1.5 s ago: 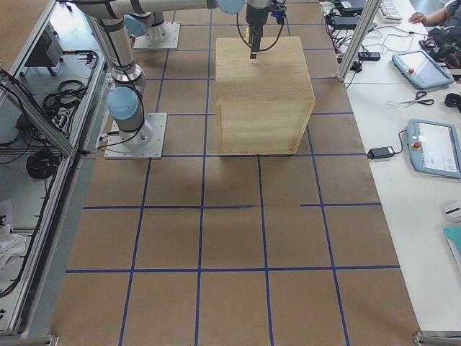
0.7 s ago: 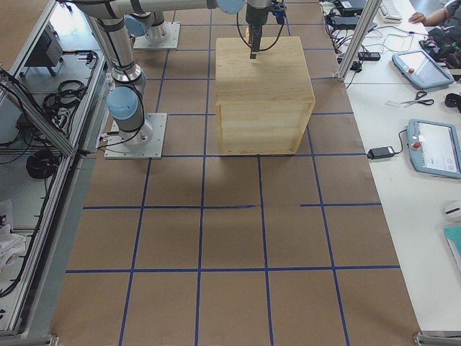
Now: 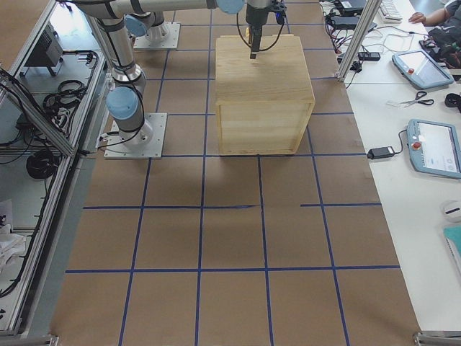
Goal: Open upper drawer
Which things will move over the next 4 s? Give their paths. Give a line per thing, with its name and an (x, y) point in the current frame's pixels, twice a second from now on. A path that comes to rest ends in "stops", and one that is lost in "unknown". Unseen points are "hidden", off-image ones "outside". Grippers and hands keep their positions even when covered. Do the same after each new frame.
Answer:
wooden upper drawer: (258, 59) (257, 52) (257, 44) stops

